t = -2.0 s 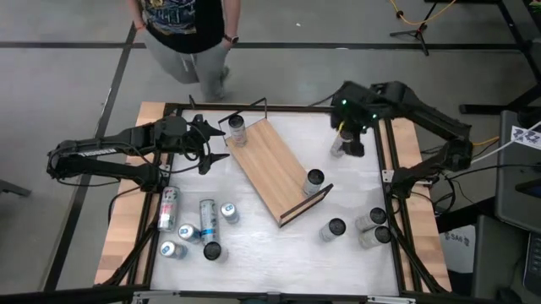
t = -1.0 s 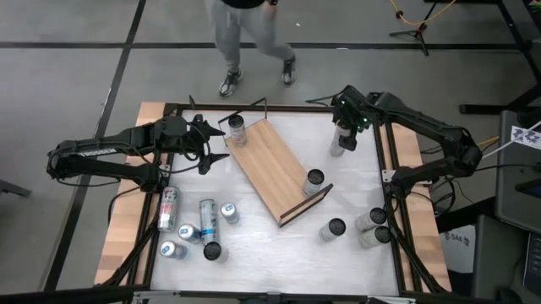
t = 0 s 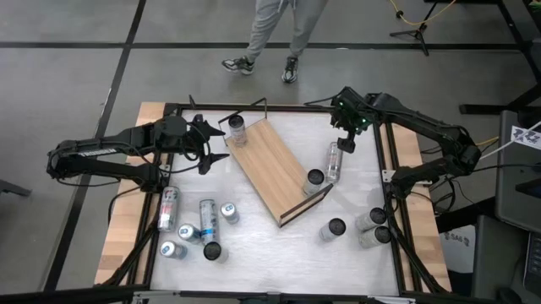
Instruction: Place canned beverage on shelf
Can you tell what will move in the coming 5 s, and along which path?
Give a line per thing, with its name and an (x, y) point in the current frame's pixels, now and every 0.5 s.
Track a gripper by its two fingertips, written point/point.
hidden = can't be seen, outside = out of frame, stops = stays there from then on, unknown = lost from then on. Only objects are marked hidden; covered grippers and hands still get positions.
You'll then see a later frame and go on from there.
clear jar with black lid: (334, 160) (334, 160) (334, 160) (334, 160) (336, 162) (340, 166) (336, 160) (326, 146) (316, 132) (314, 124) (317, 128)
robot's right gripper: (338, 144)/(344, 127) (338, 145)/(347, 129) (339, 158)/(354, 149) (330, 148)/(346, 142) (330, 153)/(347, 150) (332, 159)/(349, 156) (334, 157)/(346, 155) (317, 139)/(327, 135) (308, 117)/(317, 110) (308, 113)/(317, 103) (313, 118)/(321, 109)

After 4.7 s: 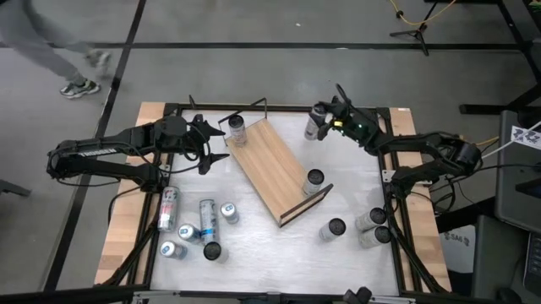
clear jar with black lid: (314, 122) (319, 131) (320, 133) stops
robot's right gripper: (311, 112)/(320, 103) (314, 121)/(322, 112) (314, 124)/(323, 113) (314, 124)/(324, 114) (313, 126)/(322, 115) (313, 127)/(321, 116) (312, 128)/(320, 117) (312, 127)/(320, 116) (312, 127)/(320, 116) (312, 124)/(320, 112) (319, 117)/(327, 104)

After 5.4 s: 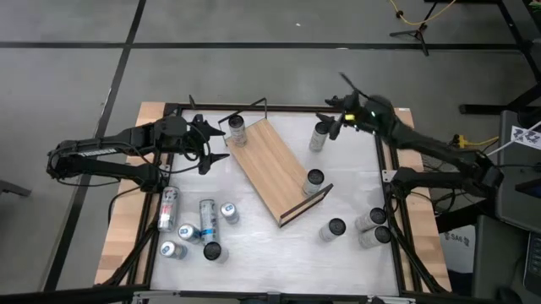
clear jar with black lid: (320, 136) (320, 136) (320, 136) (320, 136) (320, 136) (320, 136) (319, 136) (319, 136) (311, 127) (300, 135) (300, 153)
robot's right gripper: (317, 113)/(325, 101) (312, 109)/(320, 98) (313, 114)/(323, 106) (315, 121)/(326, 114) (312, 128)/(324, 120) (313, 131)/(326, 123) (314, 137)/(326, 129) (315, 136)/(324, 129) (309, 128)/(315, 118) (304, 139)/(303, 126) (305, 158)/(301, 144)

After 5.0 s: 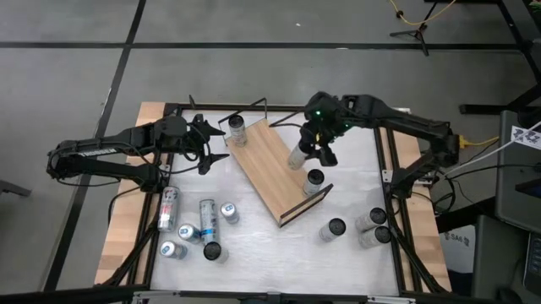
robot's left gripper: (226, 134)/(230, 154) (226, 134)/(230, 154) (226, 134)/(230, 154) (226, 134)/(230, 154) (226, 134)/(230, 154) (226, 134)/(230, 154) (226, 134)/(230, 154) (226, 134)/(230, 154) (235, 131)/(238, 152) (246, 157)/(248, 178) (235, 186)/(239, 205)
robot's right gripper: (305, 158)/(301, 144) (305, 163)/(299, 151) (304, 164)/(298, 152) (303, 165)/(296, 153) (304, 166)/(295, 152) (304, 166)/(295, 152) (305, 165)/(295, 148) (307, 164)/(297, 145) (320, 163)/(311, 144) (332, 166)/(323, 144) (336, 170)/(331, 149)

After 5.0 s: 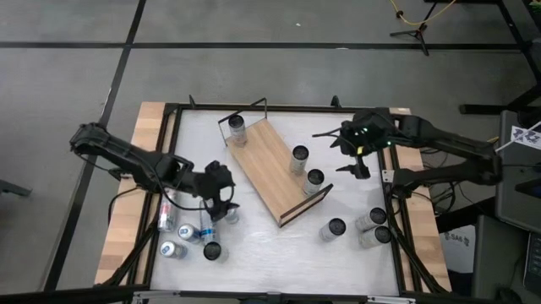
silver and blue beverage can: (230, 213) (230, 213) (230, 213) (230, 213) (230, 213) (230, 213) (232, 210) (243, 195) (255, 180) (258, 167) (263, 156)
robot's left gripper: (235, 186)/(239, 205) (230, 201)/(233, 221) (231, 197)/(237, 216) (221, 200)/(233, 213) (224, 202)/(237, 214) (224, 207)/(238, 218) (227, 208)/(236, 215) (236, 202)/(243, 213) (251, 175)/(253, 189) (253, 149)/(254, 162) (259, 150)/(259, 162)

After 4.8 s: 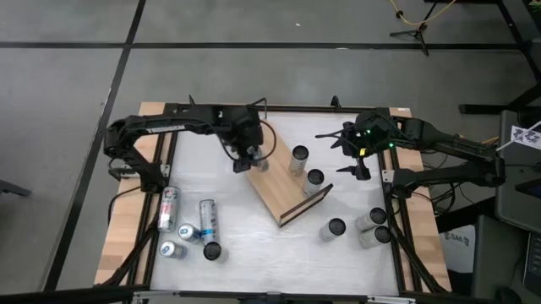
silver and blue beverage can: (259, 159) (269, 153) (268, 151) (267, 151) (268, 152) (269, 153) stops
robot's left gripper: (256, 151)/(256, 163) (268, 147)/(267, 158) (270, 142)/(270, 153) (267, 146)/(266, 157) (269, 145)/(269, 157) (269, 145)/(269, 158) (269, 145)/(269, 158) (269, 146)/(269, 159) (269, 143)/(269, 159) (269, 143)/(269, 159) (264, 132)/(265, 149)

